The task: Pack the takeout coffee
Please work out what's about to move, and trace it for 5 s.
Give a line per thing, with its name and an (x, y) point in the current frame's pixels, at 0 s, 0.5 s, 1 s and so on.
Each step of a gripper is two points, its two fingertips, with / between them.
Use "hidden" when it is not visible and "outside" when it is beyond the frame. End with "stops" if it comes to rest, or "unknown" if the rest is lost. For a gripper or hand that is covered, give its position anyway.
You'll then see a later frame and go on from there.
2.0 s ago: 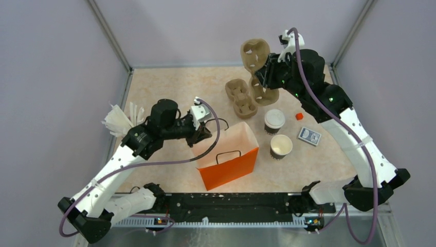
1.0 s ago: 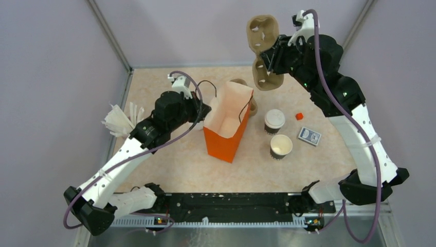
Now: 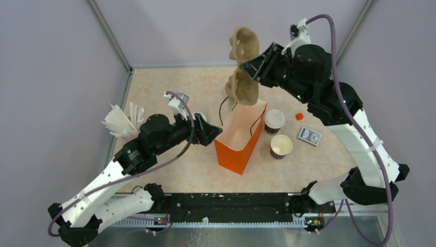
orange paper bag: (240, 135) (239, 136) (239, 137) (239, 138) (238, 139) (238, 139) (223, 137) (204, 138) (204, 140) (207, 139) (208, 139)
brown pulp cup carrier: (243, 66) (245, 83) (247, 99) (250, 101) (251, 102) (245, 100) (237, 96) (229, 99) (222, 105) (221, 110) (221, 116)
robot's left gripper: (206, 124)/(221, 129) (201, 116)/(219, 120) (205, 102)/(219, 103) (216, 95)/(228, 99) (221, 96)/(231, 101) (229, 101)/(229, 101) (212, 102)/(212, 102) (206, 108)/(206, 108) (203, 108)/(203, 108) (200, 110)/(200, 110) (199, 109)/(199, 109)
robot's right gripper: (243, 65)/(249, 67) (240, 92)/(245, 96) (246, 96)/(252, 100) (248, 97)/(254, 101) (250, 99)/(256, 102) (245, 100)/(251, 103) (234, 92)/(241, 93) (224, 105)/(230, 106) (220, 102)/(226, 103) (219, 109)/(225, 110) (218, 115)/(225, 116)

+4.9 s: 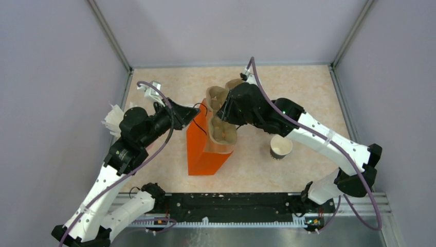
orange paper bag: (208, 139) (208, 139) (204, 139) (201, 140) (196, 142) (194, 143) (194, 143) (194, 143) stops
brown pulp cup carrier: (221, 115) (219, 120) (216, 122) (214, 122) (212, 120) (211, 119) (212, 118) (212, 121) (212, 123) (213, 125) (209, 125)
robot's right gripper: (218, 114)/(225, 115) (217, 117)/(223, 119) (215, 120)/(221, 121) (212, 119)/(218, 120) (209, 117)/(215, 118) (206, 113)/(212, 115) (208, 114)/(213, 116) (211, 119)/(216, 121) (211, 119)/(217, 121) (210, 123)/(216, 125) (206, 123)/(212, 124)

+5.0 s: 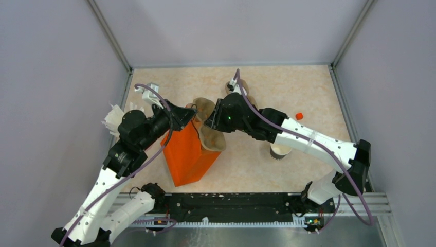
orange paper bag: (191, 145) (199, 142) (226, 129) (239, 132) (240, 135) stops
brown pulp cup carrier: (208, 125) (217, 116) (241, 98) (243, 103) (241, 110) (242, 117) (242, 120) (243, 122) (243, 123) (244, 125) (244, 130)
robot's left gripper: (197, 109)/(197, 109) (205, 106)/(205, 106) (224, 93)/(224, 93) (214, 102)/(215, 101) (201, 111)/(210, 108) (200, 105)/(210, 102) (207, 104)/(214, 102) (210, 106)/(217, 103) stops
robot's right gripper: (206, 123)/(212, 124) (208, 114)/(213, 116) (242, 96)/(248, 97) (240, 101)/(246, 102) (236, 111)/(243, 110) (239, 116)/(246, 115) (239, 118)/(245, 117) (238, 121)/(245, 119) (238, 123)/(244, 121) (239, 125)/(245, 123) (238, 128)/(244, 126)

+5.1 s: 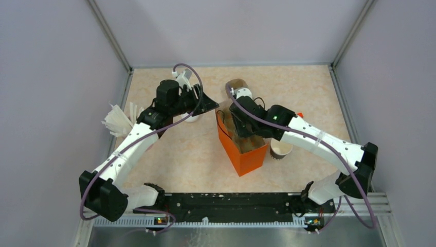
orange paper bag: (242, 138) (242, 139) (242, 138) (242, 137) (242, 137) (238, 136) (227, 136) (225, 141) stops
brown pulp cup carrier: (244, 132) (243, 138) (241, 142) (240, 142) (240, 142) (235, 141) (225, 141) (225, 145) stops
robot's left gripper: (212, 107)/(218, 104) (211, 107)/(218, 105) (207, 107)/(217, 104) (211, 99)/(221, 100) (228, 102)/(236, 107) (226, 105)/(226, 105) (205, 112)/(205, 112) (194, 117)/(211, 116) (182, 114)/(203, 113) stops
robot's right gripper: (238, 130)/(244, 128) (236, 135)/(247, 130) (229, 124)/(240, 120) (241, 99)/(255, 96) (256, 94)/(277, 93) (268, 92)/(294, 94) (275, 93)/(298, 97) (269, 113)/(290, 114) (266, 115)/(287, 114) (266, 119)/(286, 117) (266, 119)/(285, 117)

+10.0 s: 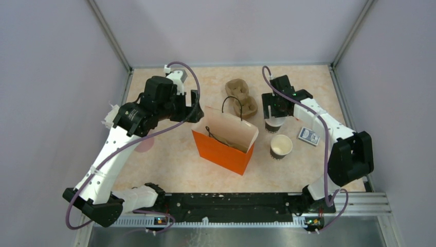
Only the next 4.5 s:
black coffee cup with white lid: (275, 120) (277, 119) (274, 114) (267, 106) (253, 118) (237, 121) (237, 121) (234, 121) hidden hidden
robot's left gripper: (183, 112)/(202, 114) (183, 112)/(202, 114) (185, 109)/(203, 111) (192, 113)/(204, 116) (203, 116)/(204, 116) (200, 111)/(208, 113) (198, 112)/(208, 114) (214, 111)/(214, 111) (209, 106)/(209, 106) (194, 122)/(204, 123)
robot's right gripper: (267, 116)/(284, 114) (269, 115)/(285, 112) (276, 97)/(295, 94) (277, 98)/(292, 91) (264, 119)/(273, 111) (238, 118)/(252, 109) (238, 123)/(251, 110) (232, 131)/(242, 113) (231, 137)/(239, 117) (225, 151)/(230, 132)

